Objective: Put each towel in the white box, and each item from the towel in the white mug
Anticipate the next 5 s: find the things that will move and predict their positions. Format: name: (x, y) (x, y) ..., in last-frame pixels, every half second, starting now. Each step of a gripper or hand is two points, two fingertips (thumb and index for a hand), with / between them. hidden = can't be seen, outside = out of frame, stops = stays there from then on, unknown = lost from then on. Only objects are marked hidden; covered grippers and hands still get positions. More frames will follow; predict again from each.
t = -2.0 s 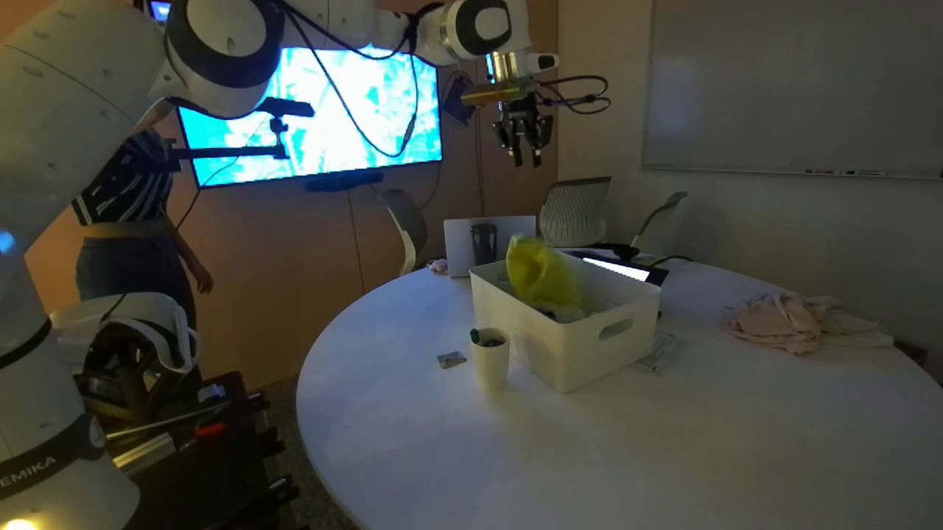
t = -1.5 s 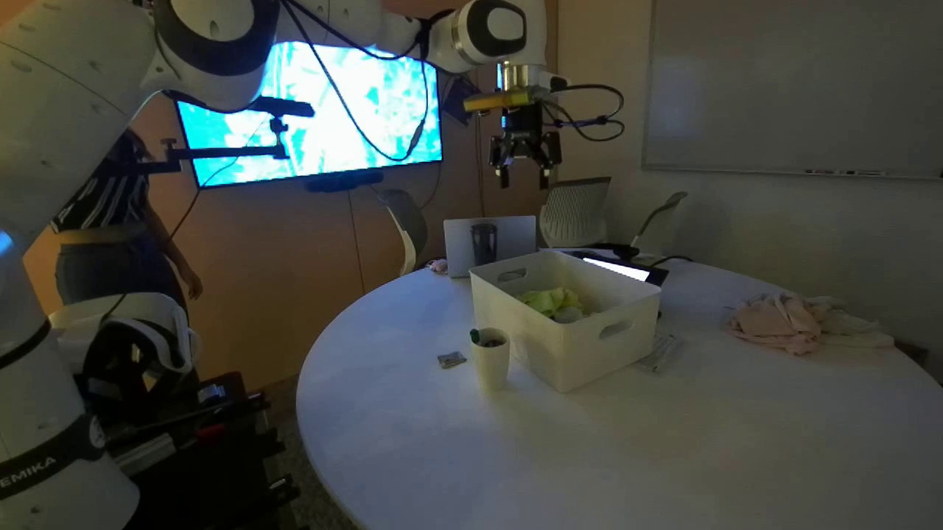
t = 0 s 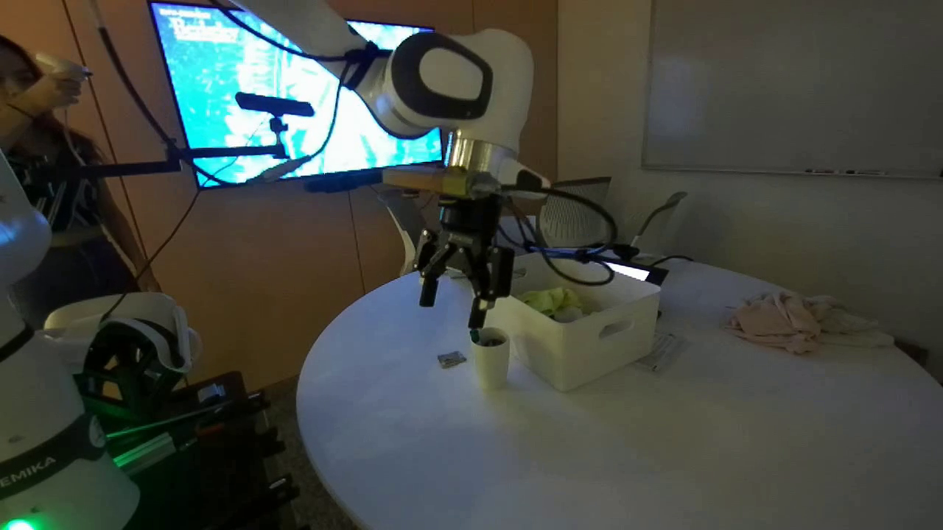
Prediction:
human hand on the left: (63, 77)/(80, 84) (107, 102)/(124, 109) (131, 115)/(147, 123) (160, 115)/(175, 122) (179, 121)/(194, 127) (192, 128)/(208, 132) (194, 136)/(211, 141) (195, 145)/(211, 150) (189, 157)/(204, 162) (192, 160)/(207, 167) (194, 165)/(209, 171)
gripper: (476, 327)/(429, 308) (412, 365)/(377, 348) (384, 366)/(352, 354) (392, 354)/(361, 344) (411, 333)/(381, 325) (429, 329)/(400, 321) (440, 338)/(413, 329) (453, 347)/(426, 338) (462, 355)/(435, 345) (462, 366)/(435, 355) (466, 365)/(439, 354)

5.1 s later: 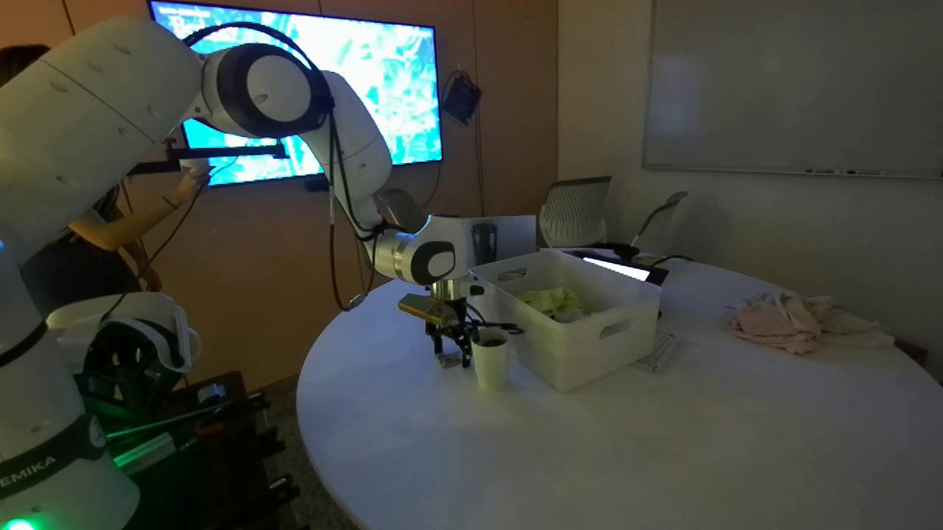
small gray packet: (451, 359) (451, 359) (451, 359) (449, 358) (447, 356) (438, 345) (445, 329) (462, 317) (482, 316) (490, 325) (491, 336)
human hand on the left: (194, 166)/(209, 172) (193, 169)/(207, 175) (188, 167)/(203, 173) (180, 158)/(195, 164) (171, 139)/(185, 143) (168, 108)/(184, 115) (168, 91)/(184, 97) (166, 87)/(182, 94) (164, 98)/(180, 104) (173, 113)/(188, 119) (178, 121)/(193, 127)
gripper: (467, 366)/(440, 354) (470, 369)/(444, 354) (465, 368)/(449, 359) (458, 366)/(455, 365) (454, 362)/(450, 360) (445, 351)/(442, 350) (454, 336)/(451, 335) (472, 319)/(469, 319) (492, 319)/(490, 319) (500, 326)/(497, 327) (501, 339)/(498, 339)

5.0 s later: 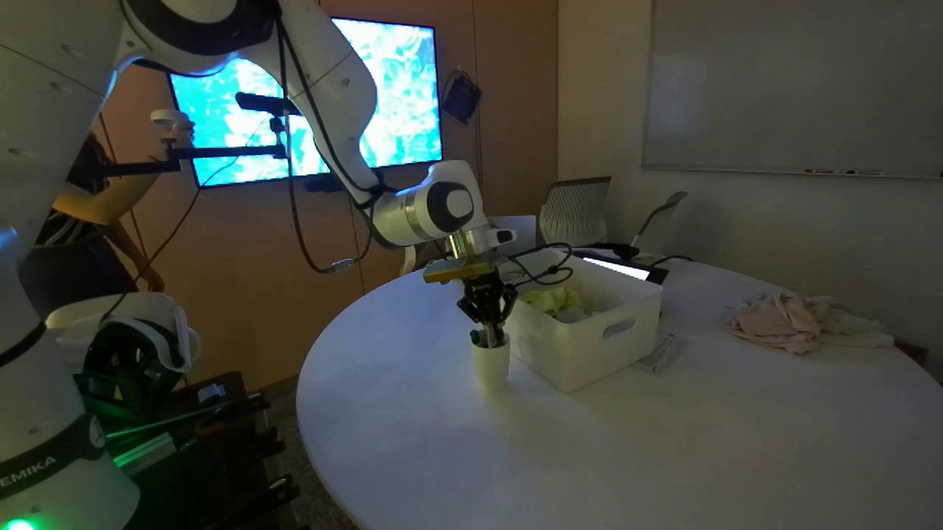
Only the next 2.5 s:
human hand on the left: (178, 121)/(193, 127) (177, 116)/(193, 122) (158, 82)/(174, 90) (107, 24)/(124, 30) (62, 0)/(78, 4) outside
gripper: (501, 339)/(498, 339) (502, 341)/(498, 342) (503, 338)/(483, 340) (496, 298)/(456, 303) (437, 258)/(399, 262) (341, 231)/(311, 229)

